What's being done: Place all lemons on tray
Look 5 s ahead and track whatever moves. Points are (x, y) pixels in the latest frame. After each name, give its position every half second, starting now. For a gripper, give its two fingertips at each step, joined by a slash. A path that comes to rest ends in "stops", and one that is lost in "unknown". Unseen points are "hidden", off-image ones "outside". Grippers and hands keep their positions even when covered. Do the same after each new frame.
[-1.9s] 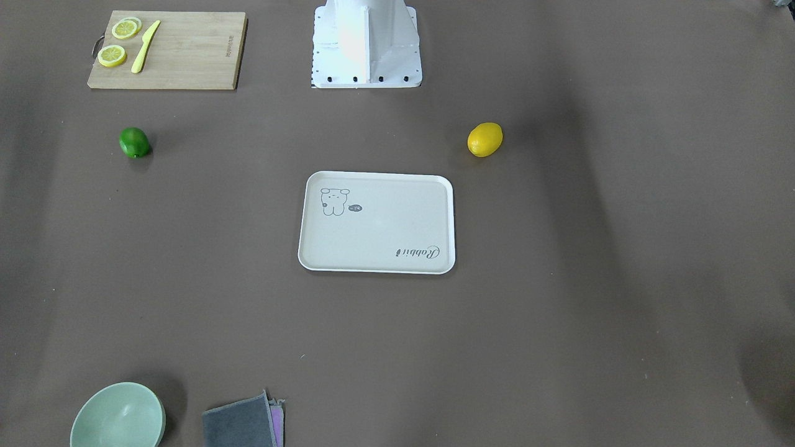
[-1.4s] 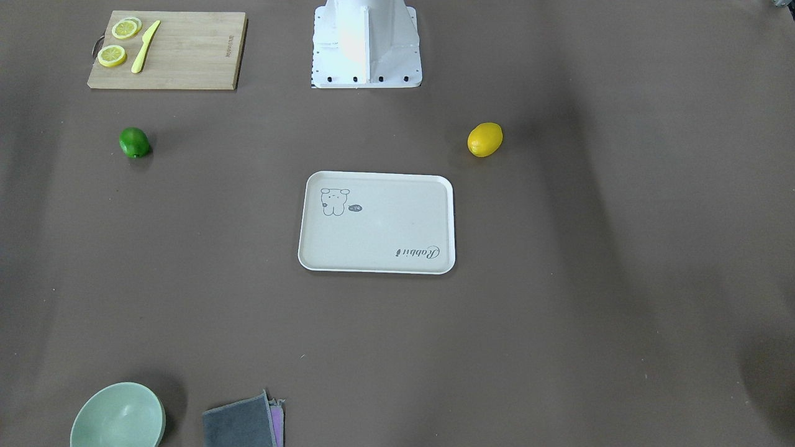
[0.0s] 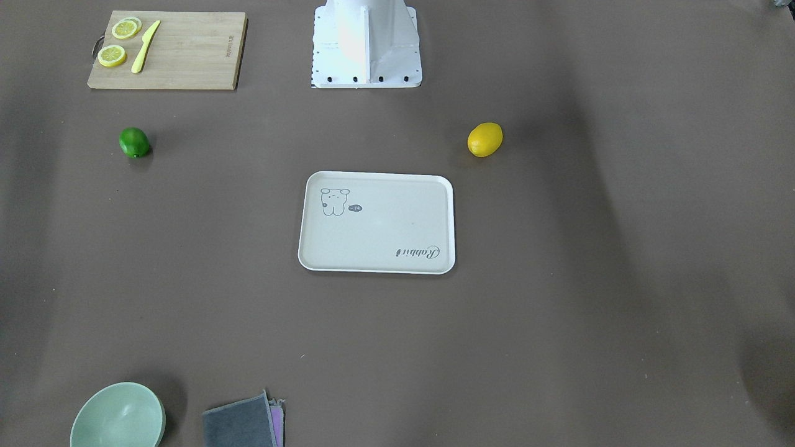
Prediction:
green lime: (134, 143) (134, 143) (134, 143) (134, 143) (134, 143) (134, 143) (133, 143) (128, 146) (122, 149) (136, 154) (185, 159)
robot's left gripper: outside outside outside outside outside/(778, 167) (732, 175)/(693, 169) (685, 178)/(645, 167) (636, 178)/(596, 165) (581, 182)/(541, 167) (525, 166)/(487, 148) (494, 155)/(460, 133)
robot's right gripper: outside outside (38, 211)/outside (127, 179)/(83, 195) (141, 141)/(100, 158) (147, 140)/(106, 155) (159, 136)/(119, 150) (155, 141)/(128, 150) (136, 148)/(114, 156) (145, 157)/(123, 165) (204, 175)/(182, 179)

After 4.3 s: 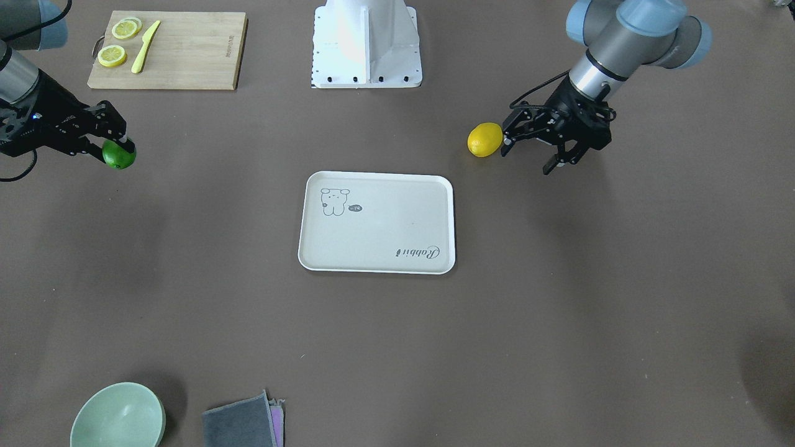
green lime: (118, 153) (167, 157) (216, 162) (265, 166) (285, 175) (303, 185) (315, 190) (321, 191) (330, 200) (338, 212) (342, 216)
yellow lemon: (484, 139) (484, 139) (484, 139) (484, 139) (484, 139) (484, 139) (486, 138) (488, 133) (460, 135) (423, 150) (408, 196)
robot's left gripper: (544, 172)/(505, 156) (499, 156)/(463, 136) (497, 158)/(463, 135) (504, 169)/(471, 146) (494, 159)/(462, 136) (492, 156)/(461, 133) (495, 157)/(465, 135) (494, 149)/(471, 132) (478, 142)/(455, 122) (434, 167)/(404, 150) (418, 212)/(387, 199)
robot's right gripper: (135, 151)/(112, 160) (177, 169)/(155, 175) (250, 174)/(227, 176) (285, 169)/(262, 171) (292, 169)/(269, 171) (318, 184)/(294, 185) (333, 197)/(309, 197) (337, 196)/(314, 196) (346, 200)/(322, 201) (355, 216)/(332, 216) (366, 220)/(329, 221)

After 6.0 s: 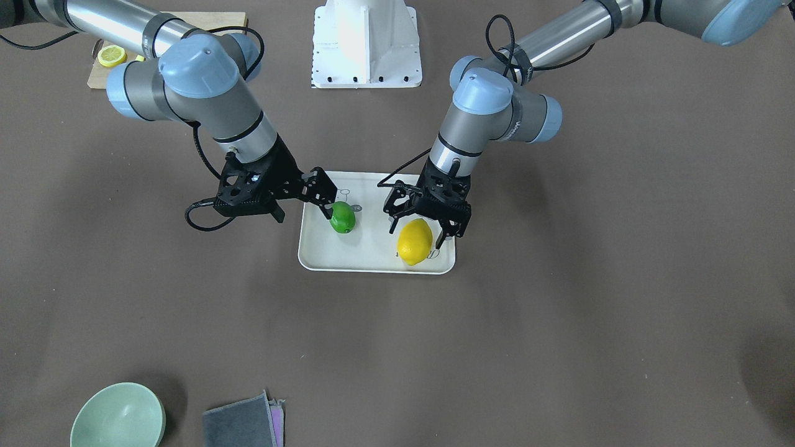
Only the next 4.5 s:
yellow lemon: (415, 241) (416, 238) (418, 236) (424, 238) (430, 240) stops
robot's left gripper: (436, 247)/(396, 233) (496, 272)/(448, 259) (686, 295)/(630, 287) outside/(757, 277) outside outside outside stops
robot's right gripper: (331, 220)/(286, 223) (244, 197)/(194, 203) (148, 222)/(92, 221) (66, 251)/(1, 251) outside outside stops

